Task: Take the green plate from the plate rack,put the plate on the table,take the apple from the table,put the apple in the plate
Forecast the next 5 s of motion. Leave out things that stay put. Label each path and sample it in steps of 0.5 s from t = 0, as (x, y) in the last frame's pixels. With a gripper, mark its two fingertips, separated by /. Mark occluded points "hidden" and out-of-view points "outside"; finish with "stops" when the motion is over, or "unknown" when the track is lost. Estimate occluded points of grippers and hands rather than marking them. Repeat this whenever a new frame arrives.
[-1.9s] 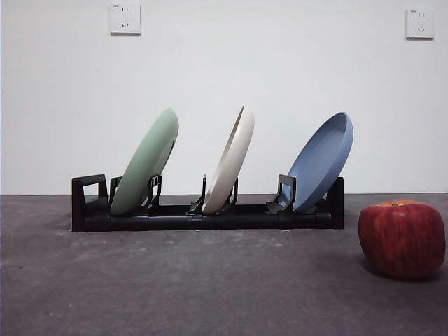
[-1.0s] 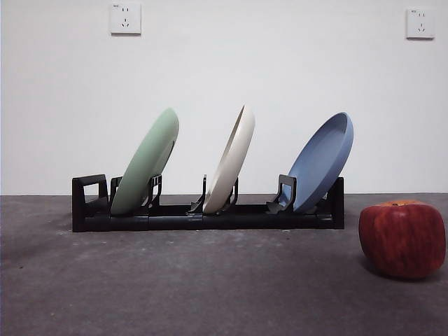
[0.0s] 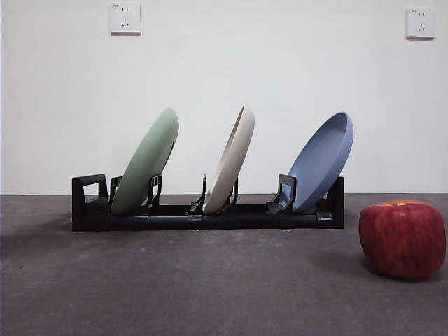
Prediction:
green plate: (145, 161) (145, 161) (145, 161) (145, 161) (147, 159) (160, 102) hidden (76, 0) (203, 176) (221, 248) (218, 256)
left gripper: outside outside (148, 68)/(186, 41) (146, 103)/(186, 81) (160, 122)/(181, 116) (180, 60)/(189, 62) outside outside (270, 177)/(276, 186) (274, 255)/(286, 270) (248, 269)/(279, 298)

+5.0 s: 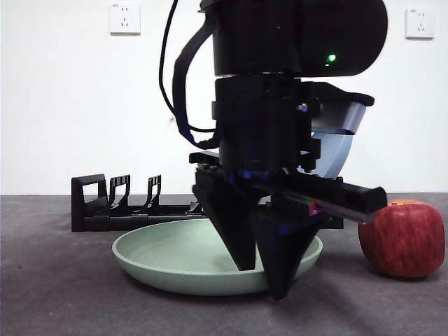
red apple: (402, 239) (402, 239) (402, 239) (402, 239) (398, 239) (387, 211) (241, 67) (212, 146) (211, 204) (208, 228) (207, 227)
right gripper: outside outside outside outside (364, 208)/(435, 214) (359, 202)/(419, 194) (218, 43)/(271, 70) (188, 135)/(241, 137) (185, 199)/(240, 190) (182, 223)/(238, 212) (177, 226)/(241, 214)

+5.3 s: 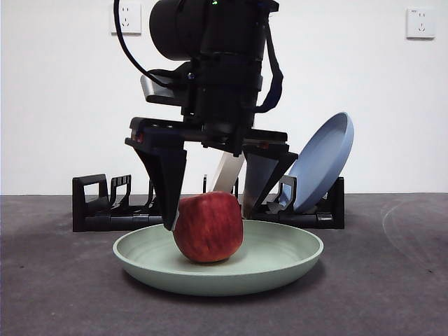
right gripper: (170, 230)/(246, 218) (169, 55)/(249, 78) outside outside outside outside outside outside outside outside outside

